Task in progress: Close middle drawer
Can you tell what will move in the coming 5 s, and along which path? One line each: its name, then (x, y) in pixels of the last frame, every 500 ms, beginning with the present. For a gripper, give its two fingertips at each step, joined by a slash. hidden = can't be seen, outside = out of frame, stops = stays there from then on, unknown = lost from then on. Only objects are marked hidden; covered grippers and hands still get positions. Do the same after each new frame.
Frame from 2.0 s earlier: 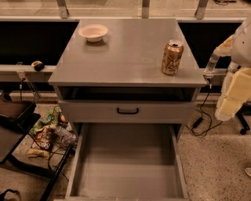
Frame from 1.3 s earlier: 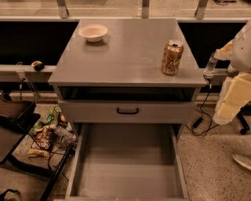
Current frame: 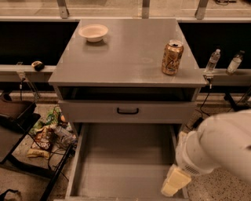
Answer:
gray drawer with black handle: (127, 166) (127, 166) (127, 166) (127, 166) (127, 166) (127, 166) (127, 166) (127, 165) (127, 162) (127, 159) (127, 157)
robot gripper: (181, 134)/(166, 193) (177, 152)/(161, 199) (180, 163)/(165, 199) (184, 174)/(169, 199) outside outside outside outside (156, 199)/(155, 199) (149, 199)/(147, 199) (145, 197)/(144, 199)

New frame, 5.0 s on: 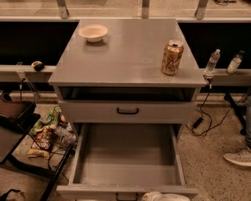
gray drawer with black handle: (127, 157) (127, 153) (127, 146) (128, 138) (128, 130) (128, 125) (127, 122) (127, 122) (127, 119) stops
robot gripper: (145, 197)/(144, 199) (144, 191)/(142, 198) (143, 181)/(142, 187) (144, 170)/(143, 176) (145, 160)/(144, 165) (146, 153)/(145, 158) (146, 153)/(145, 158) (146, 148)/(144, 165) (148, 141)/(145, 174) (148, 142)/(145, 174) (149, 146)/(148, 174)

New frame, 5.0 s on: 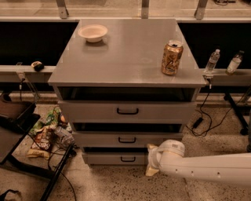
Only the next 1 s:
robot gripper: (149, 146)/(148, 174) (163, 160)/(163, 177) (183, 172)/(183, 179)

